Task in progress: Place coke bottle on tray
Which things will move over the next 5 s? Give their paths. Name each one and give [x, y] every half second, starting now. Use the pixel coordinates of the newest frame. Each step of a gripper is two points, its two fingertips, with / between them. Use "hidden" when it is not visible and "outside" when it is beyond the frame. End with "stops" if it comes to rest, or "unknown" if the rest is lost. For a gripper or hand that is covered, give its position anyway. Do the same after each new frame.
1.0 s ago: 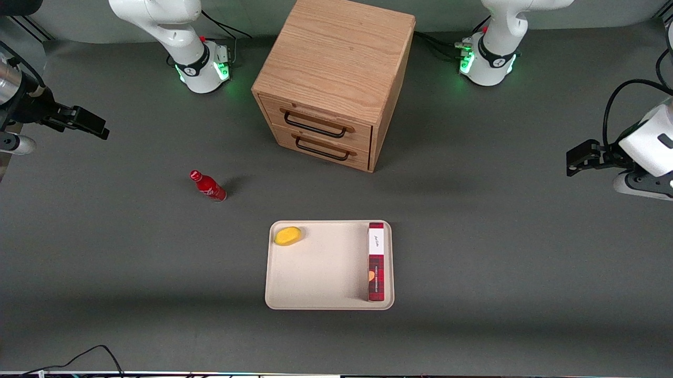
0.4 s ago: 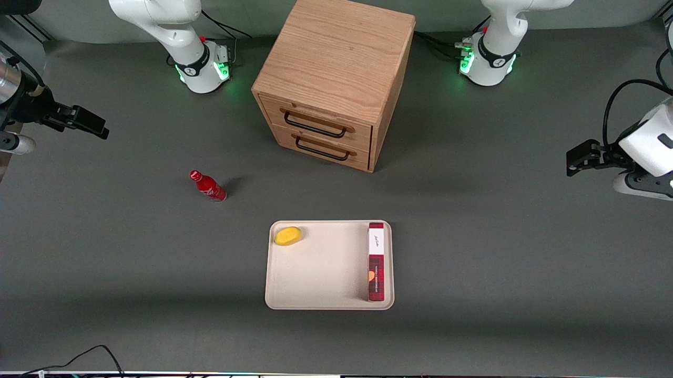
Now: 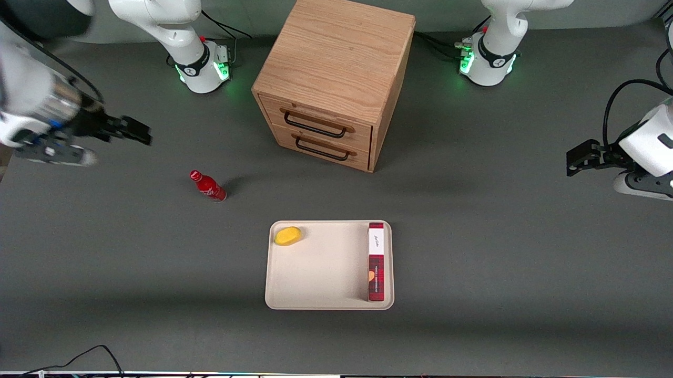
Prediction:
red coke bottle: [208, 186] [208, 186] [208, 186] [208, 186] [187, 180] [157, 173] [155, 180] [213, 223] [256, 257] [278, 276] [279, 279]
gripper: [113, 139]/[150, 142] [179, 172]/[209, 176] [185, 176]/[213, 180] [189, 177]/[207, 179] [191, 179]/[201, 180] [138, 164]/[150, 165] [121, 167]/[134, 167] [188, 213]/[199, 217] [250, 253]/[259, 259] [266, 264]/[275, 270] [259, 263]/[277, 276]

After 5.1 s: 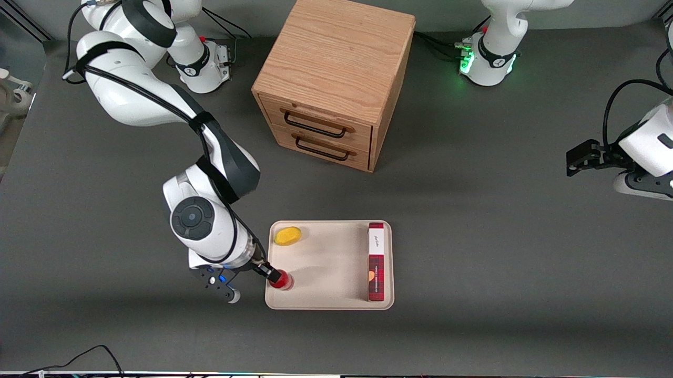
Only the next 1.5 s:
gripper: [252, 259]/[274, 275] [190, 214]/[227, 228] [84, 141]/[131, 146] [75, 143]/[114, 146]

